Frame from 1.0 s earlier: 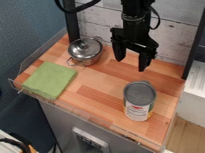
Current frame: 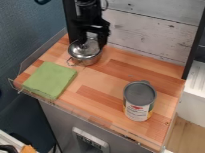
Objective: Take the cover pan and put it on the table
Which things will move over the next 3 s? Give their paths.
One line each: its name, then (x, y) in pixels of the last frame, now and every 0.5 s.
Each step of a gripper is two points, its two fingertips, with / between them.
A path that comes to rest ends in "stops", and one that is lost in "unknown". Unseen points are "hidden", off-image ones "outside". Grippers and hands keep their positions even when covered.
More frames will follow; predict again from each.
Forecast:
silver pot lid: (85, 48) (85, 48) (85, 48) (88, 40) (99, 43) (120, 61) (143, 74)
black robot gripper: (82, 44)/(101, 49) (74, 43)/(90, 47) (77, 48)/(89, 50) (83, 39)/(90, 42) (94, 42)/(101, 44) (115, 60)/(122, 63) (138, 74)/(145, 77)

